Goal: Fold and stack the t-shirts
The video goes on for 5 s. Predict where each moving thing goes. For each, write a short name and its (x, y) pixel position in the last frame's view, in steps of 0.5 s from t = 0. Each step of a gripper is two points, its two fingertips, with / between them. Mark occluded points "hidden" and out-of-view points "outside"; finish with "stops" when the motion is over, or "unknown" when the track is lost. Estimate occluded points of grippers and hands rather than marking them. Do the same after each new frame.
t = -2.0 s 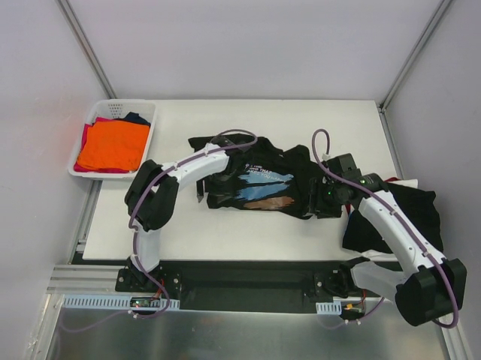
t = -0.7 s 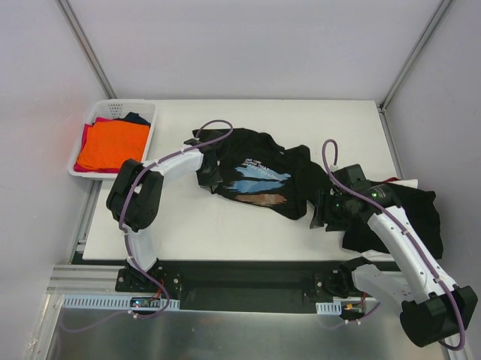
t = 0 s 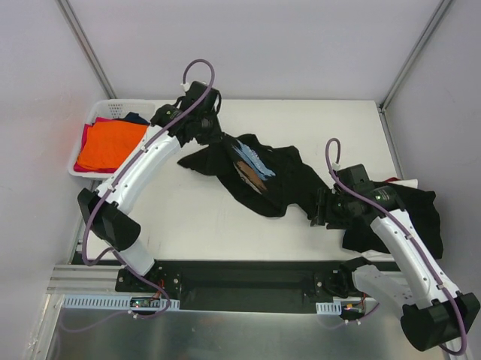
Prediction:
black t-shirt with blue and brown print: (260, 175) (256, 175) (255, 175) (250, 173) (250, 173) (250, 173) (250, 174) (250, 176) (245, 180) (246, 184) (245, 185)
robot's left gripper: (219, 138)/(220, 138) (214, 165)/(214, 165) (216, 156)/(216, 156) (188, 159)/(209, 152) (225, 154)/(226, 154) (240, 186)/(241, 186) (230, 182)/(231, 182) (219, 171)/(221, 170) (217, 165)/(220, 164) (214, 170)/(216, 170) (218, 165)/(227, 163)
robot's right gripper: (312, 224)/(327, 226) (312, 226)/(327, 228) (308, 228)/(324, 231) (303, 224)/(319, 226) (307, 208)/(307, 208) (305, 189)/(305, 189) (299, 188)/(299, 188) (286, 210)/(286, 210) (253, 245)/(253, 245) (247, 223)/(247, 223) (263, 199)/(267, 199)

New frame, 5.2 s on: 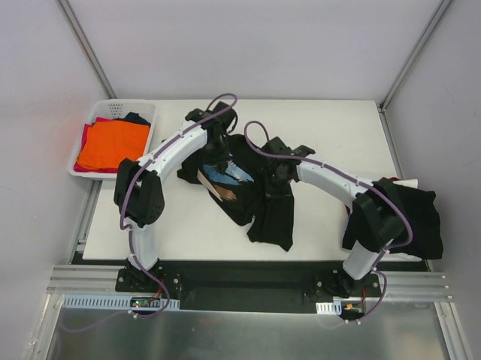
black t-shirt with blue and brown print: (245, 185) (244, 185) (244, 186) (244, 192) (245, 196) (246, 200) (245, 200) (241, 197) stops
robot's left gripper: (224, 173)/(225, 173) (235, 191)/(236, 190) (229, 178)/(230, 178) (227, 188)/(228, 188) (234, 208)/(235, 208) (221, 205)/(246, 201) (205, 204)/(230, 199) (165, 212)/(190, 197) (161, 223)/(186, 208) (160, 225)/(186, 209) (161, 228)/(186, 213)
robot's right gripper: (269, 202)/(269, 202) (279, 193)/(279, 193) (282, 223)/(282, 223) (282, 232)/(282, 232) (280, 226)/(280, 226) (271, 223)/(279, 224) (255, 230)/(269, 230) (230, 235)/(244, 233) (224, 246)/(238, 242) (225, 248)/(238, 244) (230, 229)/(241, 225)

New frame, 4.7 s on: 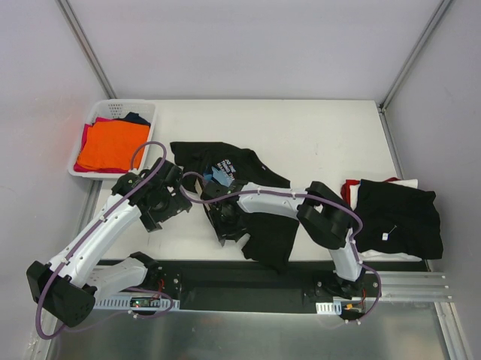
black t-shirt with blue and brown print: (241, 197) (241, 197) (242, 196) (248, 177) (249, 175) (250, 175) (251, 174) (251, 173) (244, 171) (234, 177) (242, 185)
robot's left gripper: (161, 225)/(186, 210) (162, 228)/(187, 213) (163, 227)/(188, 212) (170, 217)/(196, 203) (180, 213)/(206, 203) (190, 202)/(215, 194) (189, 194)/(211, 188) (200, 184)/(200, 184) (198, 178)/(198, 178) (184, 144)/(186, 143) (178, 169)/(180, 168)
robot's right gripper: (224, 244)/(235, 240) (232, 227)/(243, 224) (240, 220)/(240, 220) (280, 173)/(280, 173) (272, 205)/(291, 206) (268, 229)/(288, 229) (258, 232)/(274, 231) (266, 230)/(267, 230) (265, 218)/(265, 218) (298, 187)/(298, 187) (324, 205)/(324, 205)

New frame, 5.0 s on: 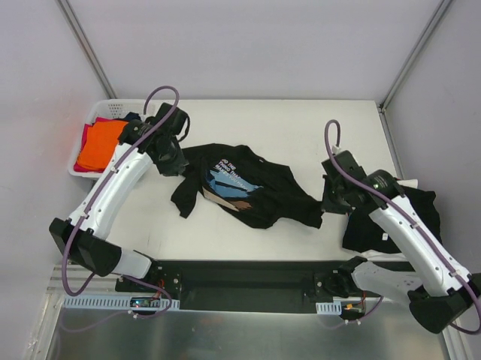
black t-shirt with blue and brown print: (242, 185) (245, 189) (245, 189) (245, 189) (245, 188) (236, 182) (237, 184) (235, 188) (233, 192) stops
robot's left gripper: (177, 172)/(179, 171) (179, 181)/(181, 180) (184, 196)/(188, 194) (185, 190)/(189, 189) (187, 166)/(188, 166) (179, 123)/(180, 123) (190, 144)/(191, 144) (208, 139)/(223, 134) (194, 166)/(219, 160) (188, 179)/(216, 175) (171, 234)/(197, 228)
robot's right gripper: (325, 209)/(325, 209) (322, 224)/(343, 228) (308, 221)/(328, 224) (301, 214)/(321, 216) (300, 213)/(319, 214) (298, 210)/(318, 212) (297, 211)/(316, 212) (286, 216)/(305, 216) (275, 217)/(294, 216) (267, 225)/(287, 222) (268, 226)/(288, 223)

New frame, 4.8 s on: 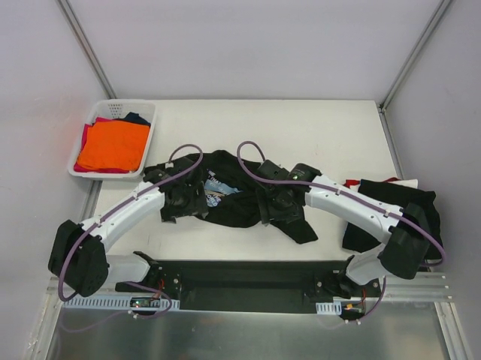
black t-shirt with blue and brown print: (233, 192) (233, 192) (233, 192) (233, 192) (233, 192) (233, 191) (228, 188) (217, 191) (211, 206) (214, 209) (217, 212)
robot's left gripper: (177, 219)/(204, 214) (177, 229)/(203, 224) (190, 208)/(216, 204) (185, 215)/(211, 210) (188, 214)/(212, 211) (202, 208)/(203, 208) (203, 151)/(205, 151) (197, 180)/(199, 179) (172, 256)/(184, 253) (177, 229)/(206, 221) (212, 206)/(212, 206)
robot's right gripper: (267, 223)/(286, 220) (269, 229)/(289, 226) (268, 228)/(288, 224) (268, 227)/(288, 222) (268, 227)/(288, 222) (269, 226)/(289, 222) (268, 225)/(289, 221) (270, 230)/(291, 226) (270, 241)/(291, 235) (279, 217)/(279, 217) (250, 192)/(250, 192)

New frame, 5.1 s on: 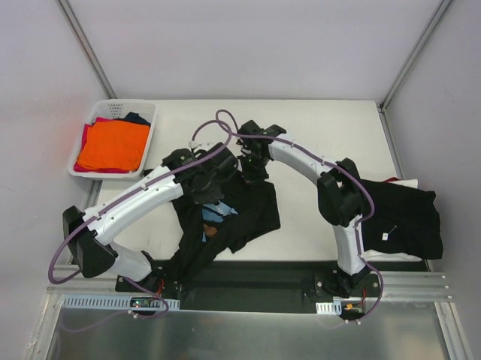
black t-shirt with blue and brown print: (218, 212) (218, 212) (218, 212) (215, 210) (228, 196) (239, 187) (243, 184) stops
robot's left gripper: (211, 200)/(211, 200) (209, 219)/(209, 219) (205, 226)/(205, 226) (191, 218)/(192, 218) (213, 195)/(213, 195) (230, 192)/(231, 192) (225, 177)/(250, 177) (203, 203)/(228, 203) (188, 199)/(213, 197) (191, 162)/(218, 157) (182, 159)/(206, 152)
robot's right gripper: (248, 191)/(248, 191) (238, 194)/(238, 194) (241, 200)/(241, 200) (256, 209)/(256, 209) (269, 210)/(269, 210) (274, 207)/(274, 207) (275, 208)/(275, 208) (274, 212)/(274, 212) (281, 219)/(281, 219) (276, 211)/(276, 211) (266, 196)/(266, 196)

